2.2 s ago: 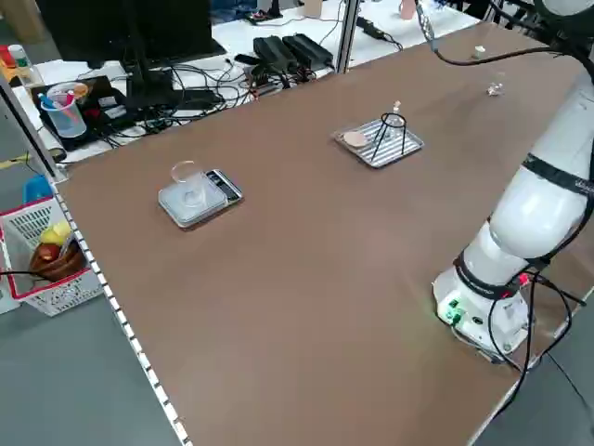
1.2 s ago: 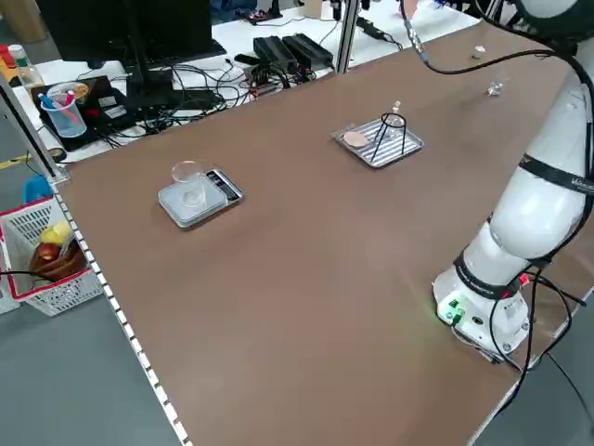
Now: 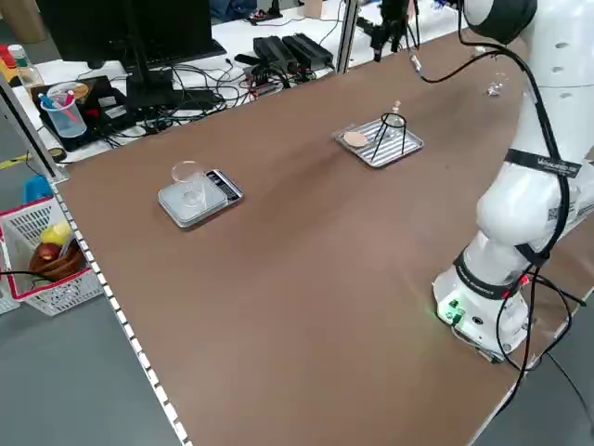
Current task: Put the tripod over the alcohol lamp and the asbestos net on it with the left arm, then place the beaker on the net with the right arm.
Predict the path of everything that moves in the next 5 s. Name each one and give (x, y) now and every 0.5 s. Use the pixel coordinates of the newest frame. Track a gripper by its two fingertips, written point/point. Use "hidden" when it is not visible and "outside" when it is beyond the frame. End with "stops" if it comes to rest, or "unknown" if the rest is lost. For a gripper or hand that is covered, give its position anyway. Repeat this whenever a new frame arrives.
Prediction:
glass alcohol lamp: (394, 120) (394, 120) (394, 120) (394, 120) (394, 120) (394, 120) (394, 120) (394, 120) (394, 120) (394, 116) (394, 105)
left gripper: (377, 61)/(394, 52) (385, 85)/(400, 76) (389, 100)/(402, 92) (390, 110)/(402, 103) (390, 112)/(401, 106) (390, 112)/(400, 107) (390, 112)/(400, 108) (391, 112)/(399, 108) (392, 111)/(399, 108) (393, 107)/(398, 104) (394, 97)/(399, 94)

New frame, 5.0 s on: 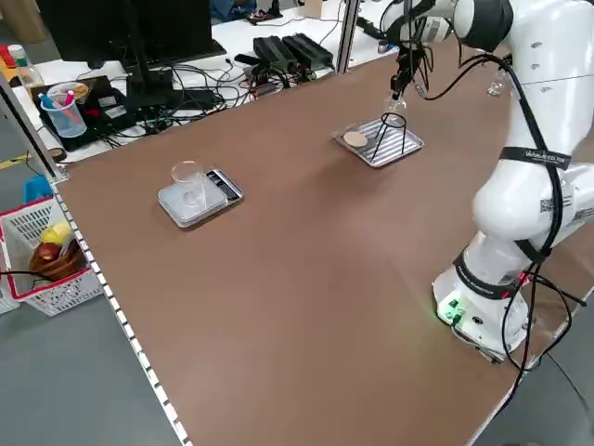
glass alcohol lamp: (394, 105) (424, 104) (437, 107) (441, 111) (445, 116) stops
left gripper: (394, 97)/(399, 94) (424, 95)/(429, 93) (439, 98)/(443, 96) (443, 103)/(447, 100) (447, 108)/(451, 105) (446, 103)/(454, 98) (433, 101)/(443, 96) (413, 103)/(423, 97) (393, 105)/(402, 98) (388, 115)/(397, 109) (387, 127)/(395, 122)

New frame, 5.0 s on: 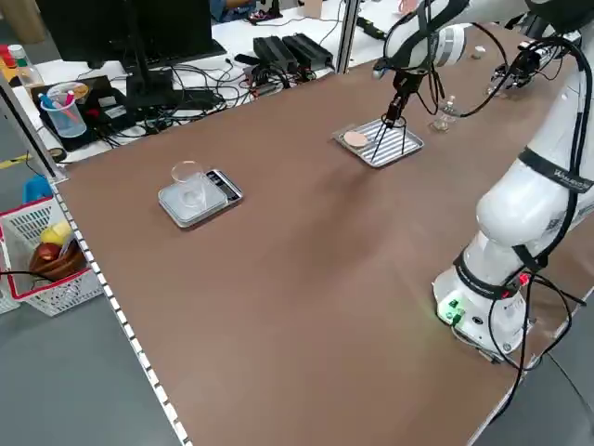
black wire tripod: (390, 135) (390, 135) (390, 134) (391, 131) (393, 128) (403, 119) (427, 100) (448, 87) (453, 96) (453, 101) (452, 104)
left gripper: (387, 127)/(395, 122) (389, 130)/(394, 126) (390, 132)/(394, 129) (391, 128)/(394, 125) (391, 123)/(395, 121) (401, 113)/(405, 111) (425, 94)/(428, 92) (445, 80)/(449, 78) (452, 89)/(456, 87) (453, 93)/(457, 91) (453, 96)/(456, 94)

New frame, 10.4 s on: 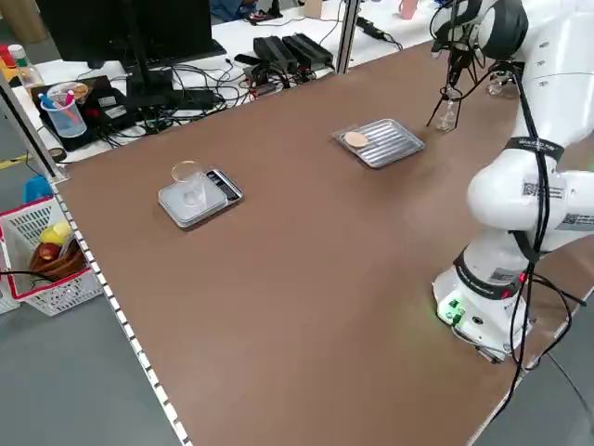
left gripper: (445, 91)/(455, 85) (413, 78)/(424, 72) (381, 66)/(392, 58) (355, 78)/(365, 73) (332, 96)/(339, 95) (320, 111)/(326, 112) (327, 120)/(332, 123) (334, 130)/(337, 135) (339, 136)/(341, 140) (341, 134)/(342, 136) (344, 124)/(345, 126)
right gripper: (492, 79)/(502, 87) (492, 79)/(502, 87) (492, 79)/(502, 87) (496, 77)/(506, 85) (500, 74)/(510, 82) (503, 72)/(514, 81) stops

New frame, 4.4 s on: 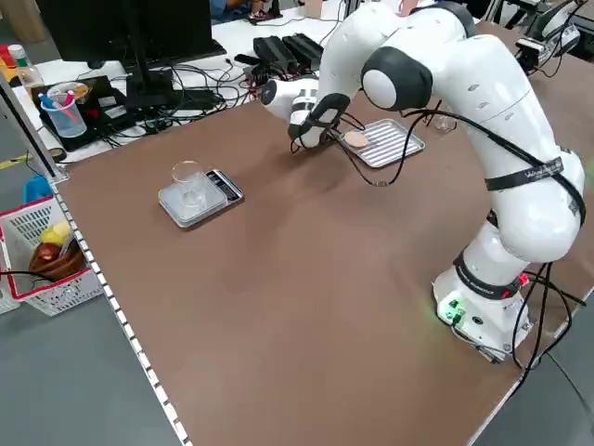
asbestos net with beige disc: (355, 138) hidden hidden hidden hidden hidden hidden hidden (450, 92) stops
left gripper: (341, 136)/(342, 138) (343, 126)/(344, 128) (346, 116)/(347, 119) (356, 105)/(357, 108) (395, 93)/(396, 96) (433, 81)/(434, 84) (435, 84)/(436, 87) (436, 87)/(437, 90) (437, 90)/(438, 93) (432, 86)/(434, 91) (428, 82)/(429, 89)
right gripper: (506, 72)/(516, 80) (506, 72)/(516, 80) (506, 72)/(516, 80) (506, 71)/(516, 80) (506, 71)/(516, 79) (506, 70)/(516, 78) (503, 64)/(513, 72) (500, 58)/(510, 66) (497, 52)/(508, 60) outside outside

